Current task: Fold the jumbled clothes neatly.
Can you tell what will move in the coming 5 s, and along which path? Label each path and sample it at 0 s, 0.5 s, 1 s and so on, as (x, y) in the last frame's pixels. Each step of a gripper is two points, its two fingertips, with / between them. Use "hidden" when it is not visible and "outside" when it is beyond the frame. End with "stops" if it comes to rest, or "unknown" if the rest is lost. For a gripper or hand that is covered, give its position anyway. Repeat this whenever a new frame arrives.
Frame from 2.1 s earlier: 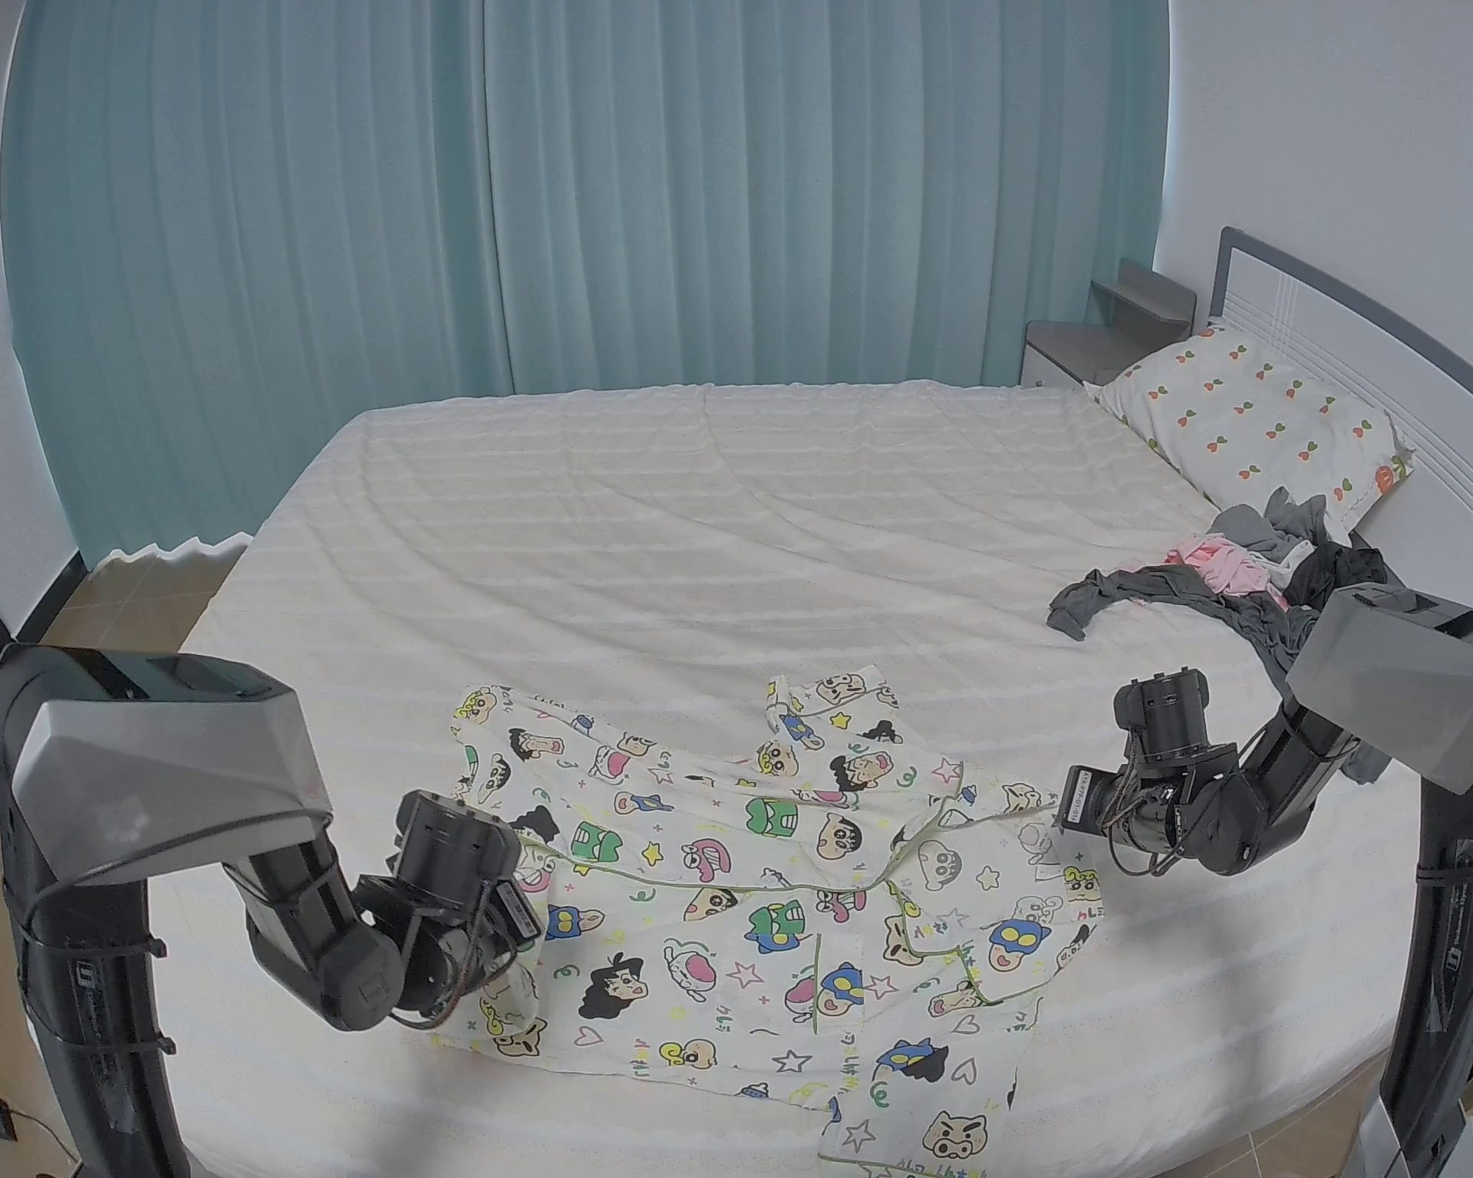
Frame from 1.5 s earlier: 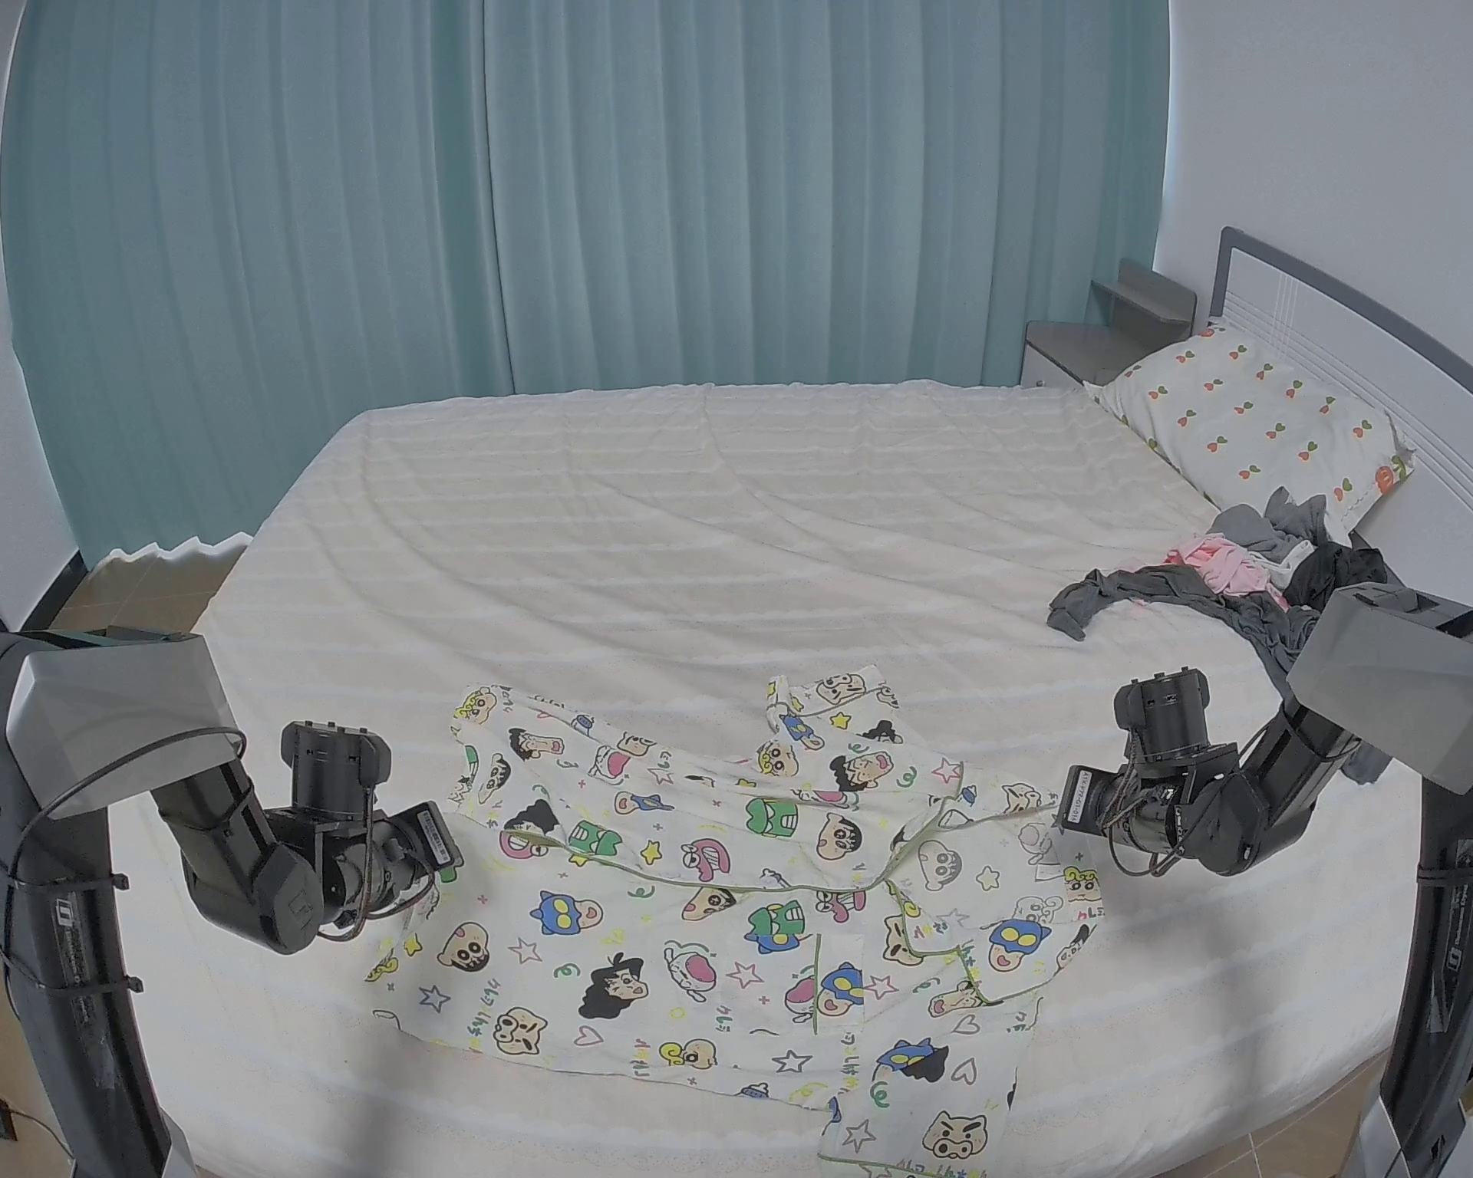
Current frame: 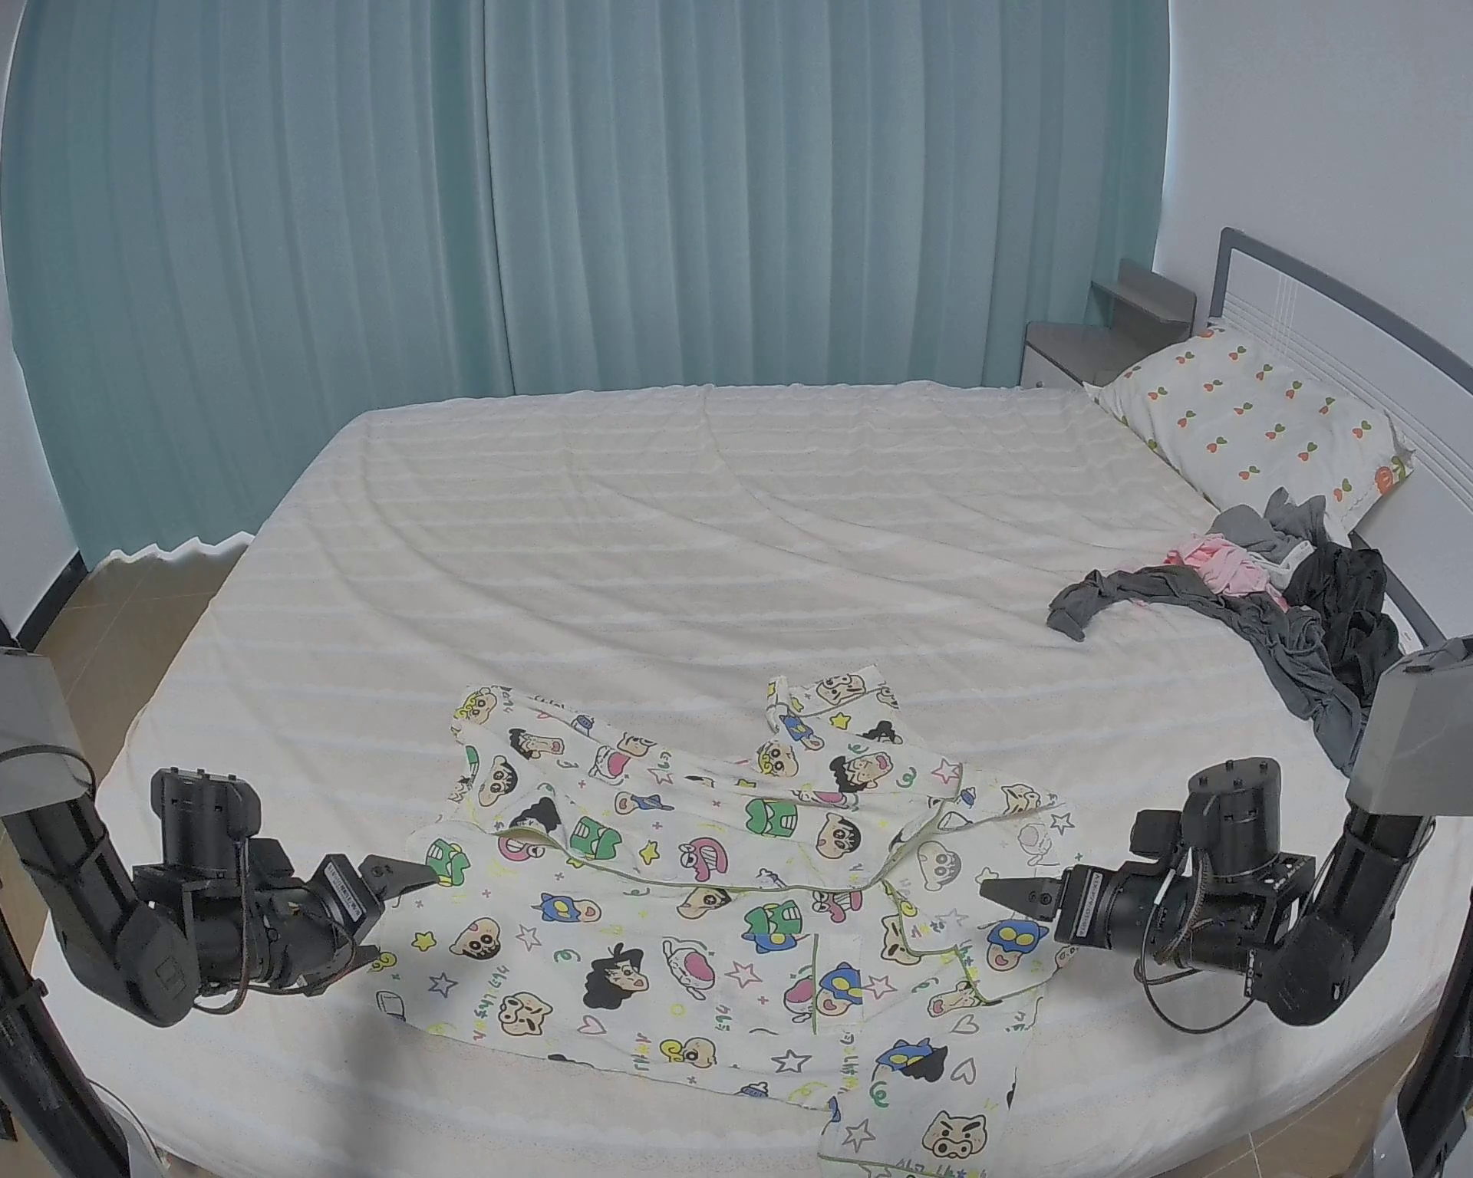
white cartoon-print pajama shirt: (746, 913) (747, 874) (749, 834) (750, 810) (750, 810) (750, 810) (753, 810) (753, 810) (754, 811) stops
robot's left gripper: (376, 957)/(431, 886) (378, 993)/(433, 921) (380, 999)/(435, 928) (375, 976)/(429, 906) (378, 985)/(433, 916) (380, 968)/(438, 901) (381, 914)/(451, 857) (402, 897)/(478, 849) (438, 868)/(442, 866) (421, 901)/(425, 899) (401, 953)/(405, 951)
robot's right gripper: (983, 889)/(1060, 903) (955, 975)/(1040, 976) (923, 1021)/(1011, 1010) (895, 1027)/(986, 1014) (888, 1007)/(950, 1002) (948, 1007)/(952, 1006) (972, 1001)/(975, 1001) (973, 999)/(977, 999) (975, 1001)/(979, 1001) (1006, 1010)/(1009, 1009) (1029, 1036)/(1033, 1035)

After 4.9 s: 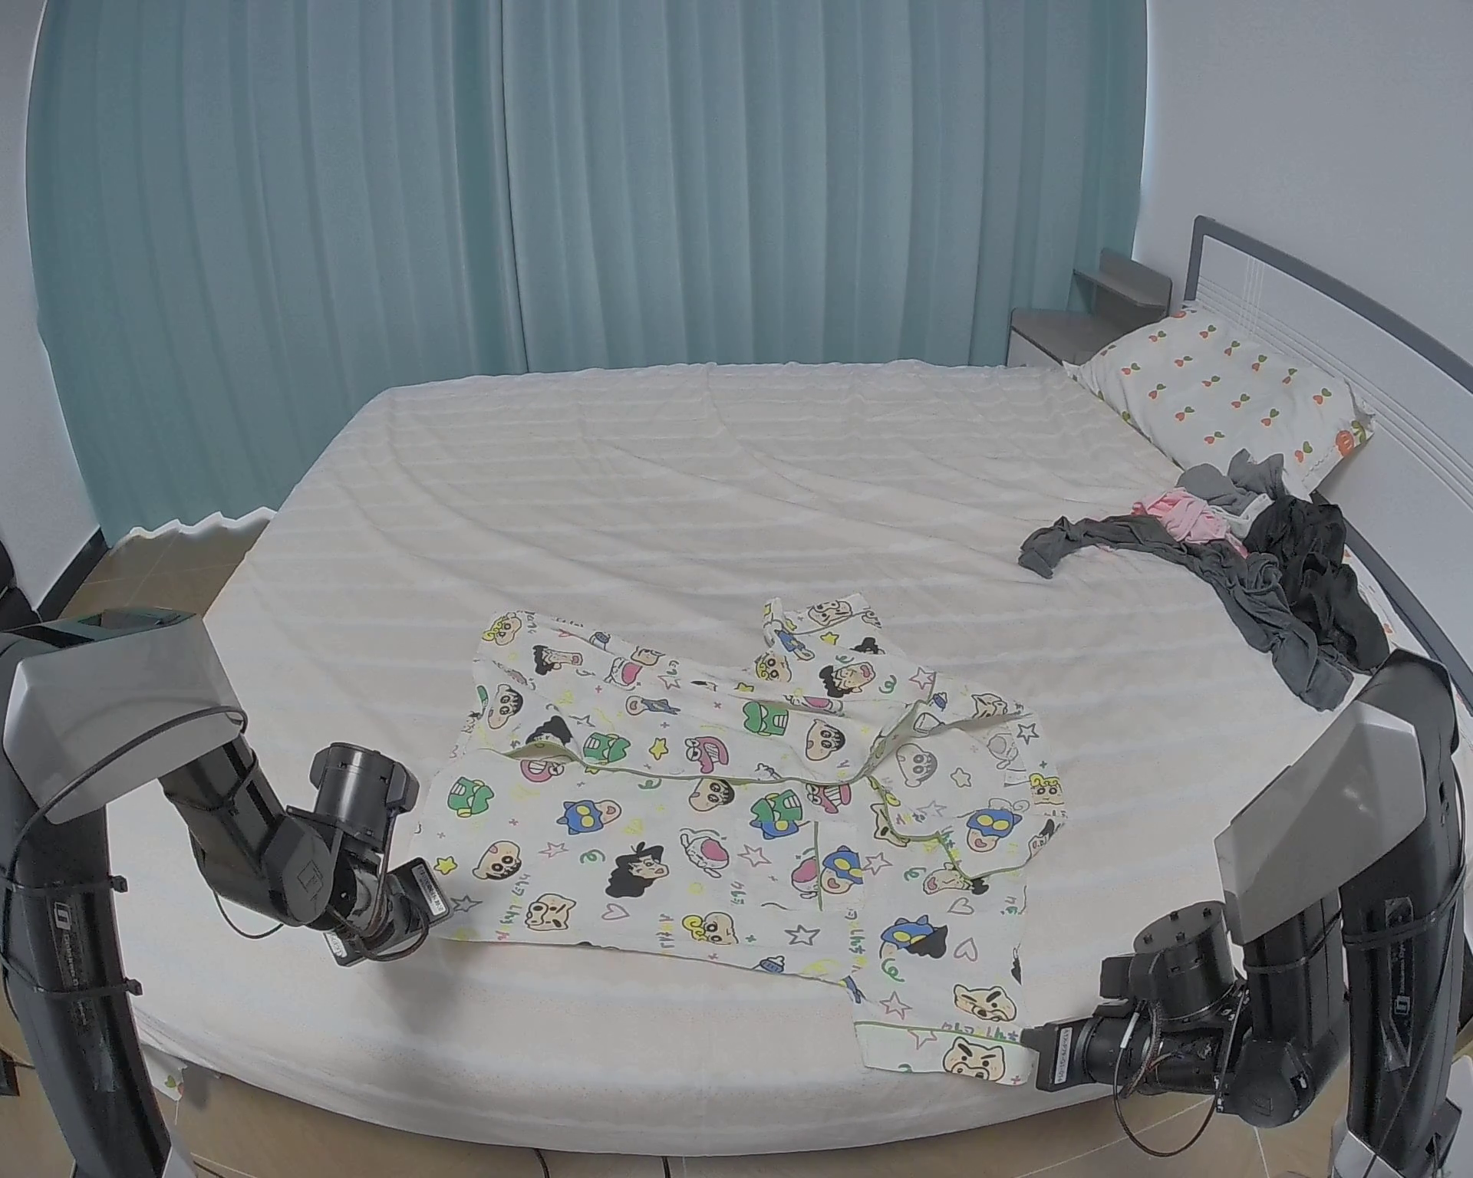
white cartoon-print pajama shirt: (755, 821) (750, 824) (750, 824) (750, 824) (750, 824) (750, 824) (751, 825) (753, 831) (754, 844) (749, 857) (741, 872)
robot's left gripper: (407, 933)/(411, 931) (394, 978)/(398, 977) (392, 968)/(396, 966) (380, 933)/(383, 931) (351, 950)/(427, 925) (382, 940)/(475, 921) (428, 929)/(439, 926) (424, 932)/(429, 930) (413, 954)/(417, 953) (392, 993)/(397, 992) (378, 1032)/(383, 1031)
robot's right gripper: (1029, 1036)/(1032, 1035) (1023, 1043)/(1027, 1042) (961, 1028)/(1051, 1012) (932, 1016)/(997, 1005) (973, 1024)/(976, 1024) (973, 1024)/(977, 1024) (976, 1026)/(980, 1025) (988, 1039)/(991, 1038) (1000, 1061)/(1004, 1060) (1010, 1065)/(1014, 1064) (1021, 1073)/(1024, 1072)

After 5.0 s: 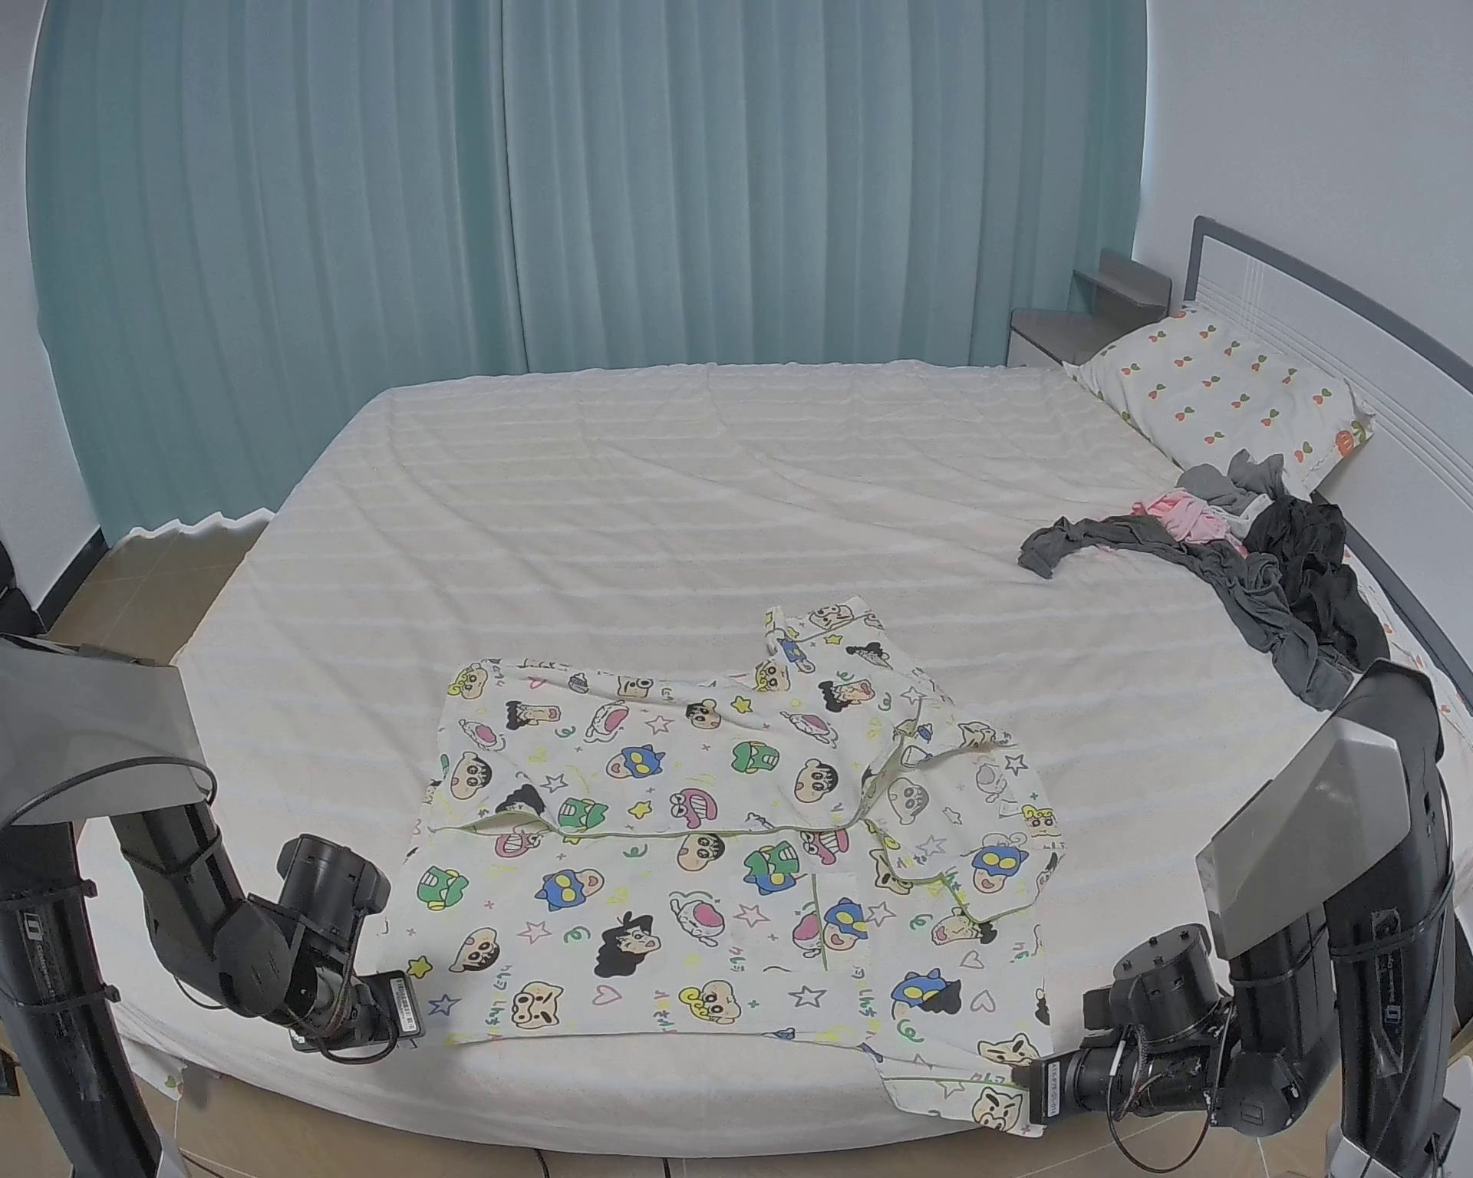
white cartoon-print pajama shirt: (741, 872) (737, 878) (736, 877) (736, 884) (734, 927) (735, 958) (742, 959) (780, 965) (789, 966) (789, 982) (789, 994)
robot's left gripper: (378, 1032)/(383, 1031) (372, 1052)/(378, 1051) (321, 1056)/(417, 1034) (374, 932)/(426, 838) (370, 895)/(409, 791) (375, 890)/(412, 786) (377, 895)/(415, 792) (382, 905)/(421, 805) (388, 915)/(429, 815) (390, 918)/(432, 819) (392, 934)/(438, 839)
robot's right gripper: (1021, 1073)/(1024, 1072) (1022, 1069)/(1025, 1069) (993, 1046)/(1086, 1026) (1014, 878)/(1105, 871) (1017, 840)/(1107, 837) (1006, 825)/(1094, 832) (999, 839)/(1088, 844) (997, 841)/(1086, 845) (991, 788)/(1078, 800) (967, 729)/(1050, 751) (951, 717)/(1025, 741)

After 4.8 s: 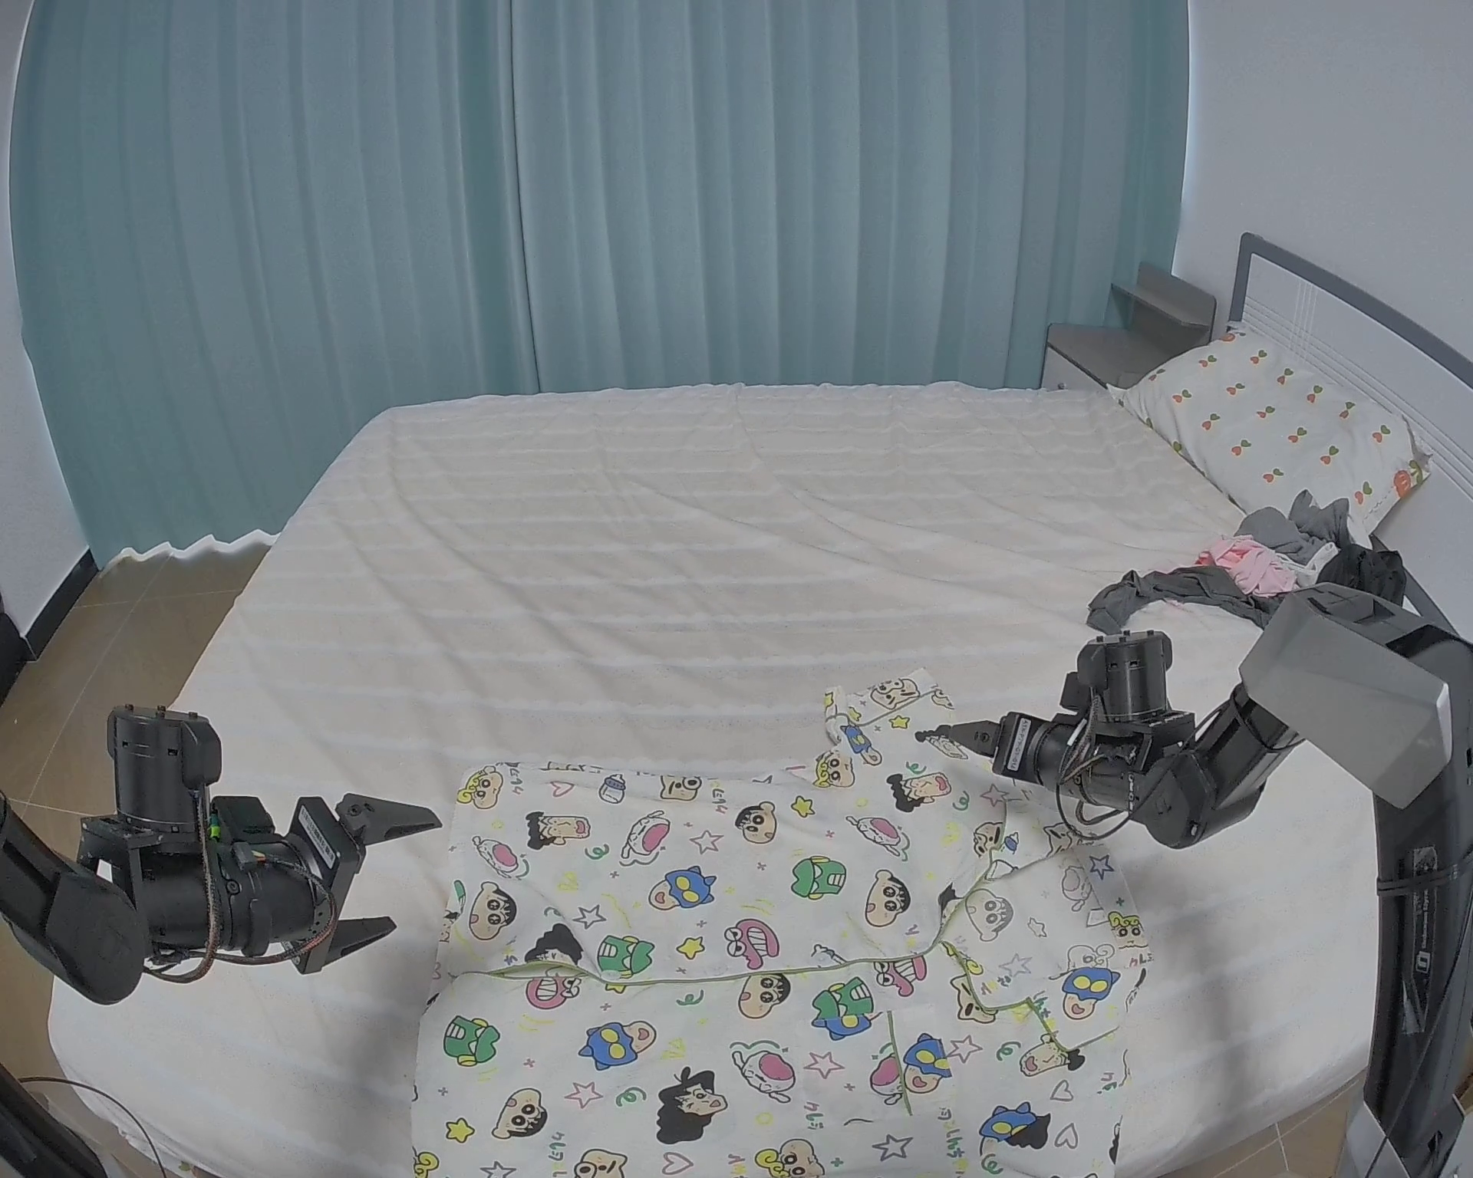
robot's left gripper: (392, 925)/(436, 829) (393, 941)/(439, 847) (393, 945)/(439, 851) (394, 946)/(439, 854) (393, 947)/(438, 854) (393, 946)/(438, 854) (393, 949)/(439, 857) (394, 949)/(440, 857) (393, 948)/(439, 857) (395, 916)/(442, 825) (427, 810)/(494, 753)
robot's right gripper: (954, 731)/(1031, 753) (942, 713)/(1012, 739) (920, 726)/(983, 752) (961, 722)/(964, 723) (987, 683)/(989, 685) (998, 680)/(1001, 682) (956, 681)/(1015, 720) (957, 719)/(975, 730) (981, 698)/(983, 700) (968, 687)/(1014, 720) (984, 728)/(1050, 771)

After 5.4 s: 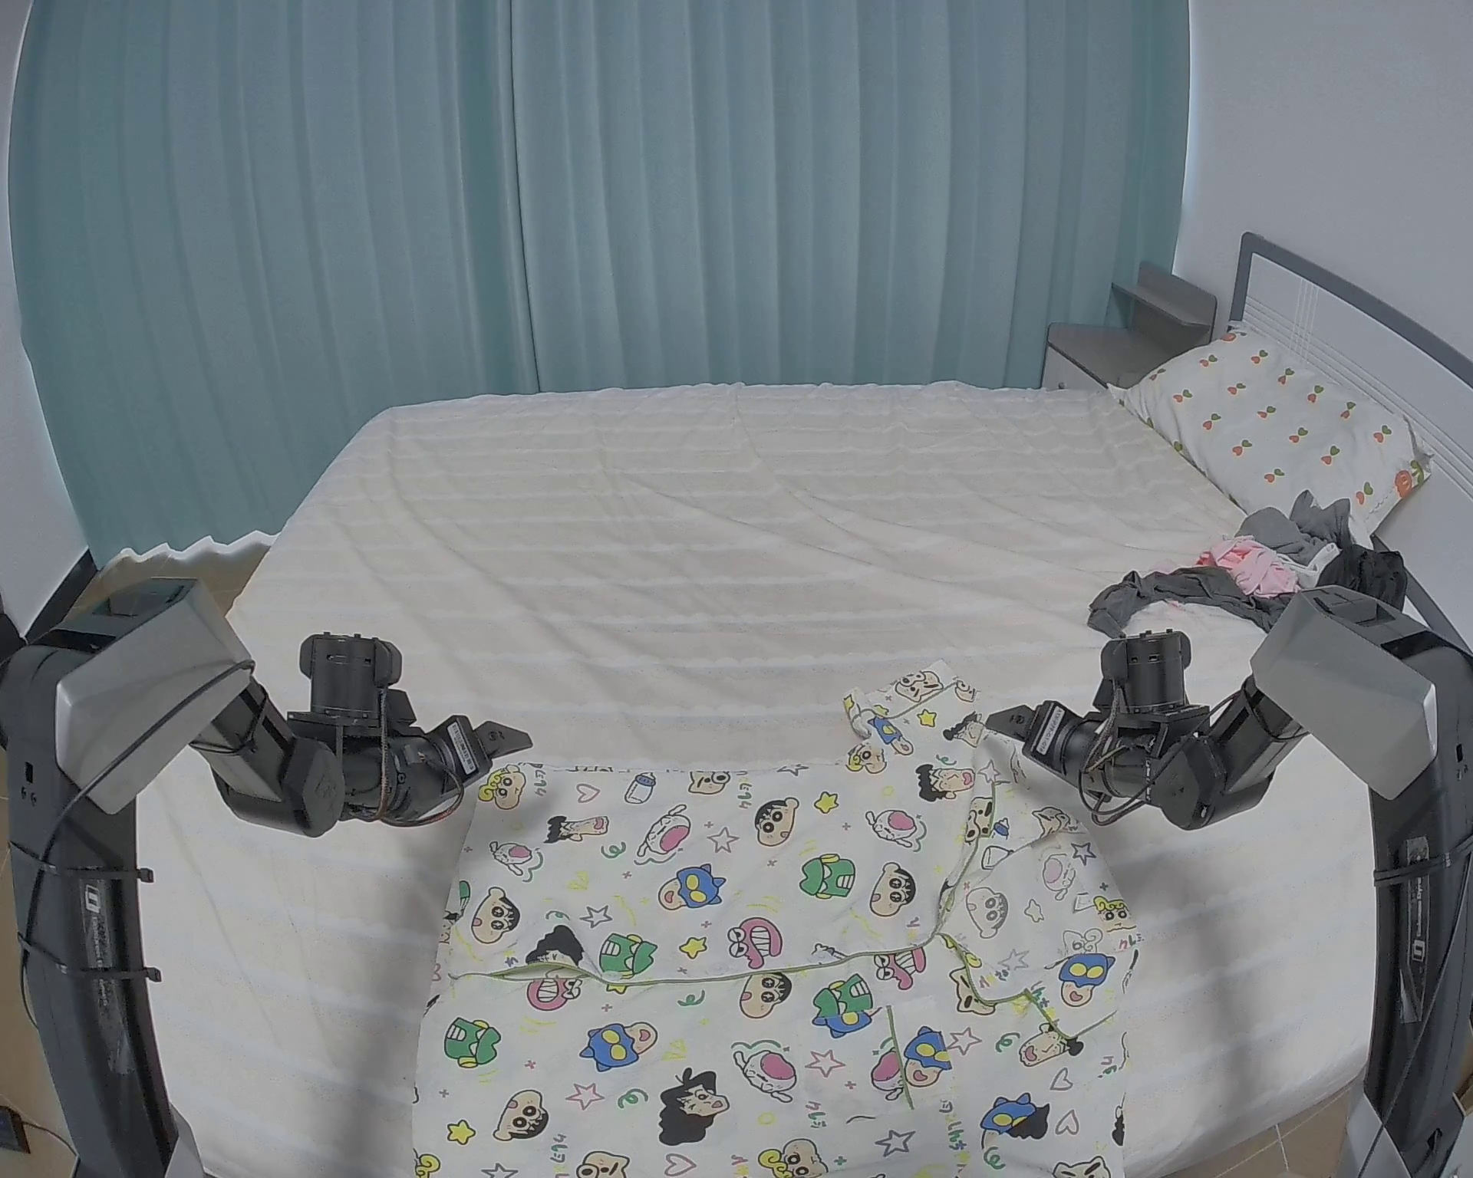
robot's left gripper: (458, 792)/(528, 748) (472, 806)/(540, 765) (503, 787)/(516, 780) (494, 751)/(498, 749) (483, 733)/(486, 731) (471, 719)/(474, 717) (461, 725)/(477, 714) (414, 764)/(472, 710) (388, 839)/(439, 774) (388, 855)/(425, 782) (388, 863)/(426, 790)
robot's right gripper: (988, 722)/(1056, 764) (980, 715)/(1049, 758) (981, 711)/(1050, 754) (980, 711)/(1049, 754) (979, 708)/(1047, 751) (979, 711)/(1048, 753) (980, 711)/(1049, 754) (973, 741)/(1046, 782) (926, 800)/(1007, 832) (877, 853)/(964, 877) (845, 826)/(932, 853)

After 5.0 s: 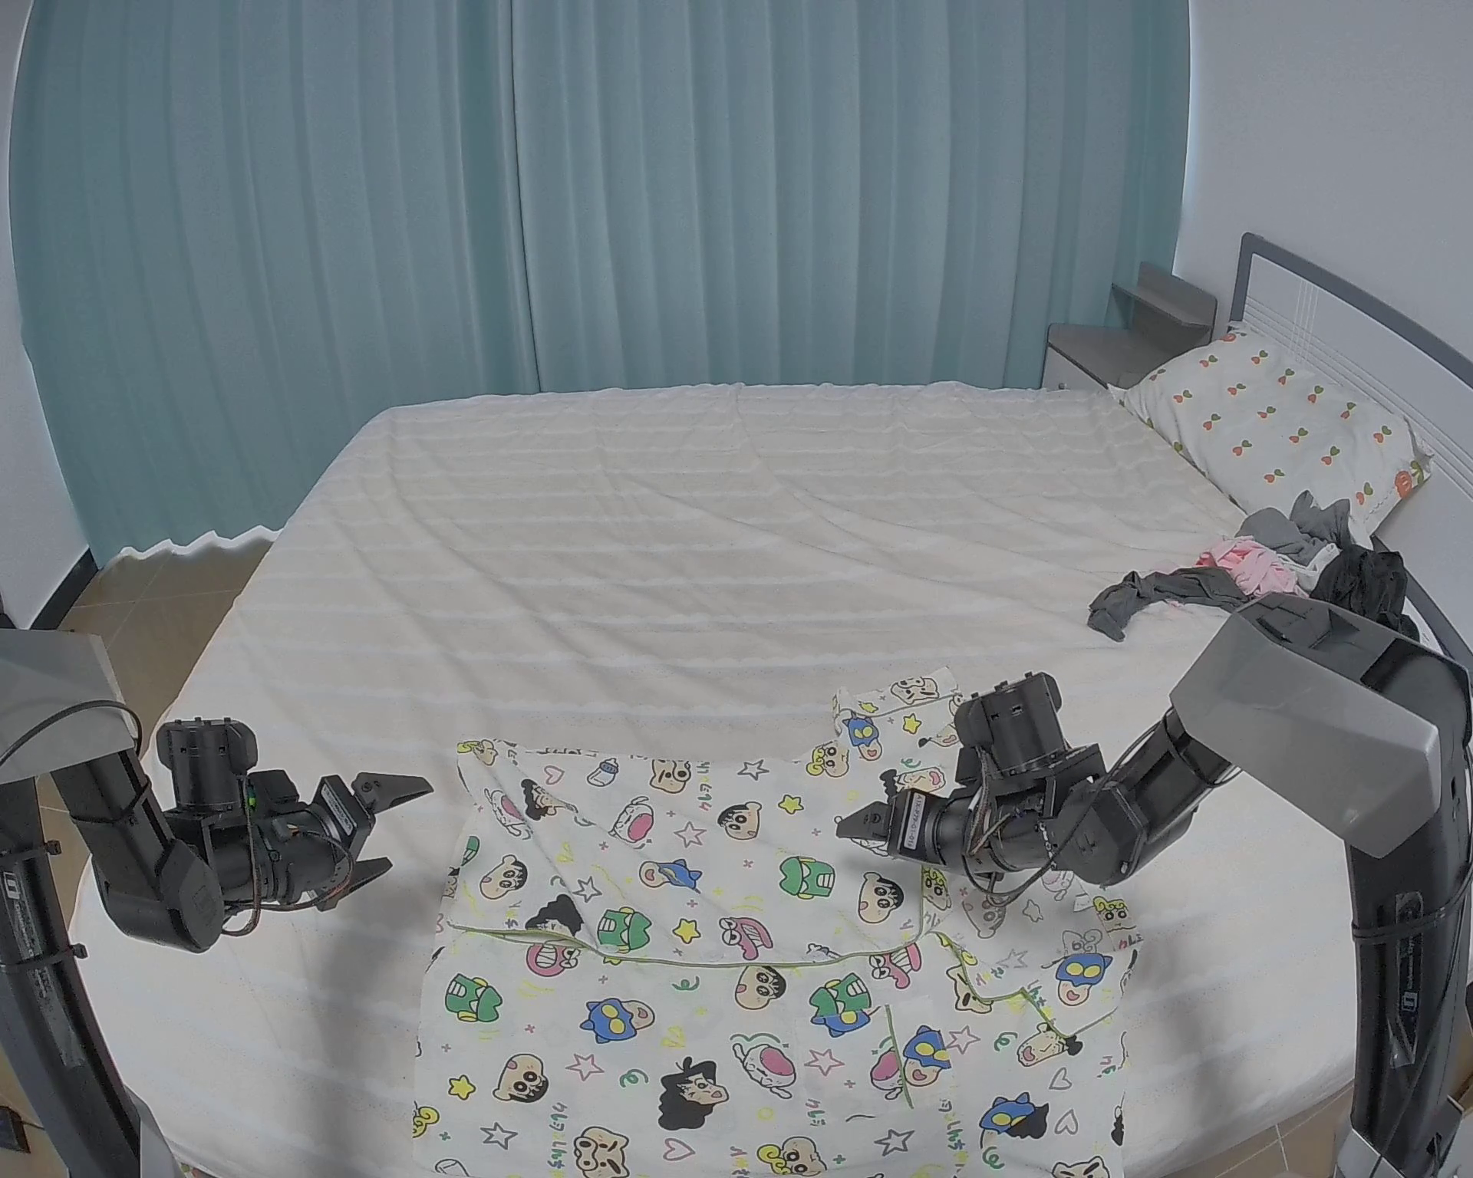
white cartoon-print pajama shirt: (782, 982) (782, 982) (782, 982) (782, 982) (783, 958) (784, 886) (782, 831) (782, 820) stops
robot's left gripper: (388, 863)/(426, 790) (389, 867)/(427, 794) (389, 868)/(427, 795) (383, 865)/(420, 794) (379, 928)/(417, 857) (379, 959)/(416, 887) (379, 960)/(424, 898) (391, 985)/(446, 938) (393, 990)/(449, 943) (398, 993)/(455, 947) (399, 961)/(469, 920)
robot's right gripper: (845, 826)/(932, 853) (866, 832)/(950, 863) (900, 805)/(982, 843) (926, 805)/(1007, 846) (1001, 900)/(1088, 924) (1046, 982)/(1131, 982) (1033, 994)/(1118, 979) (1017, 1001)/(1092, 976) (994, 1000)/(1063, 968) (1009, 999)/(1053, 978) (1041, 1008)/(1044, 1007)

